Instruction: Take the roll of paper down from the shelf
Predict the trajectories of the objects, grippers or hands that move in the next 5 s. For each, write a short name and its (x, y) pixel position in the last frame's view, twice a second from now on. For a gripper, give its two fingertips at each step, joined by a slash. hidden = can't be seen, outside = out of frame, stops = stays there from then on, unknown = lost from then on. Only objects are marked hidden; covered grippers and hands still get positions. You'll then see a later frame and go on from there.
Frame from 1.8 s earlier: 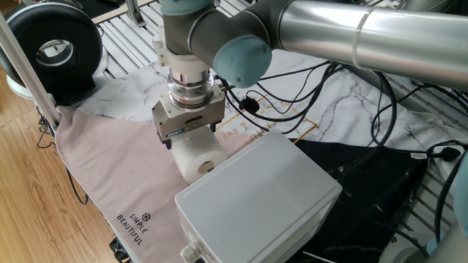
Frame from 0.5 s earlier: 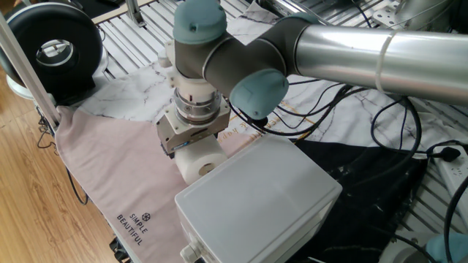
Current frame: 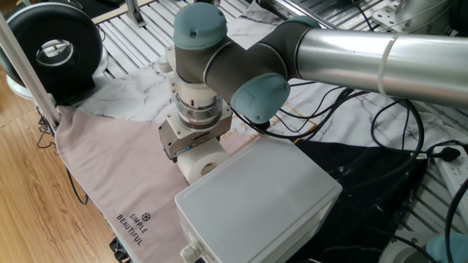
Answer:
gripper: (179, 155)/(213, 140) (183, 157)/(216, 142) (200, 148)/(203, 147) (198, 147)/(201, 145) (198, 145)/(201, 143) (193, 140)/(202, 136) (187, 141)/(202, 135) (184, 136)/(201, 128) (166, 122)/(200, 102) (175, 99)/(178, 98) (169, 91)/(172, 89)

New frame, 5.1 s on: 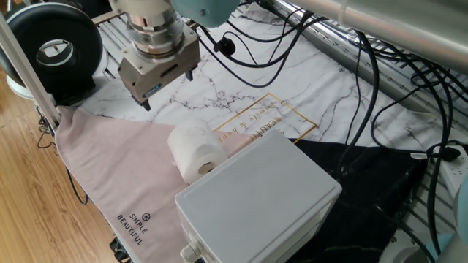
gripper: (168, 91)/(171, 89) (178, 96)/(181, 94) (193, 92)/(195, 90) (200, 92)/(202, 90) (199, 96)/(201, 94) (187, 103)/(189, 101) (170, 120)/(194, 102) (159, 120)/(194, 100) (160, 120)/(197, 103) (167, 125)/(204, 108) (177, 127)/(205, 115)

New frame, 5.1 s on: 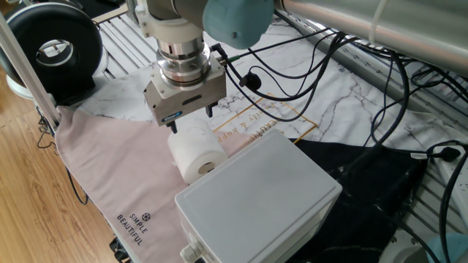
gripper: (179, 127)/(208, 115) (184, 125)/(203, 117) (174, 133)/(211, 116) (176, 132)/(212, 114) (176, 133)/(213, 116) (182, 131)/(210, 119) (182, 132)/(212, 120) (170, 137)/(216, 119) stops

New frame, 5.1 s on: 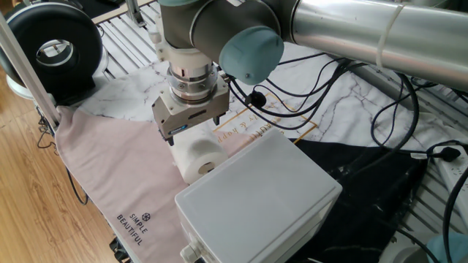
gripper: (173, 140)/(216, 122) (174, 146)/(217, 126) (175, 150)/(218, 130) (174, 150)/(217, 132) (177, 150)/(212, 136) (177, 150)/(212, 136) (173, 151)/(215, 134) stops

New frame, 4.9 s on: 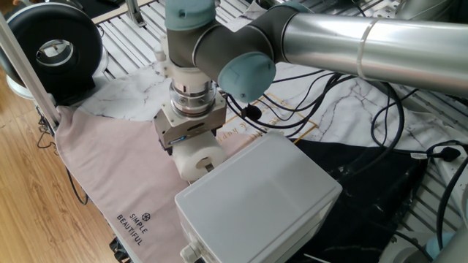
white paper roll: (197, 150) (197, 149) (197, 149) (197, 149) (198, 149) (198, 148) (197, 145) (194, 143) (193, 141) (191, 139) (188, 137)
gripper: (171, 150)/(213, 134) (171, 149)/(212, 133) (172, 149)/(212, 132) (177, 149)/(209, 134) (191, 144)/(199, 140) (194, 140)/(197, 139) (194, 135)/(196, 134) (189, 133)/(192, 132) (187, 131)/(190, 130) (185, 130)/(188, 128) (182, 128)/(185, 127)

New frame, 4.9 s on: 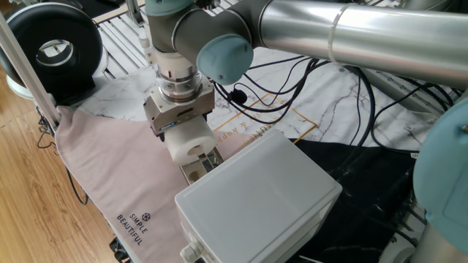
white paper roll: (189, 137) (187, 135) (186, 133) (185, 130) (185, 129) (186, 128) (187, 128) stops
gripper: (183, 129)/(186, 127) (180, 126)/(182, 125) (176, 120)/(179, 119) (170, 109)/(173, 108) (169, 109)/(172, 107) (179, 107)/(182, 105) (164, 119)/(201, 96) (168, 123)/(207, 104) (165, 124)/(204, 107) (173, 126)/(212, 108) (169, 131)/(210, 115)

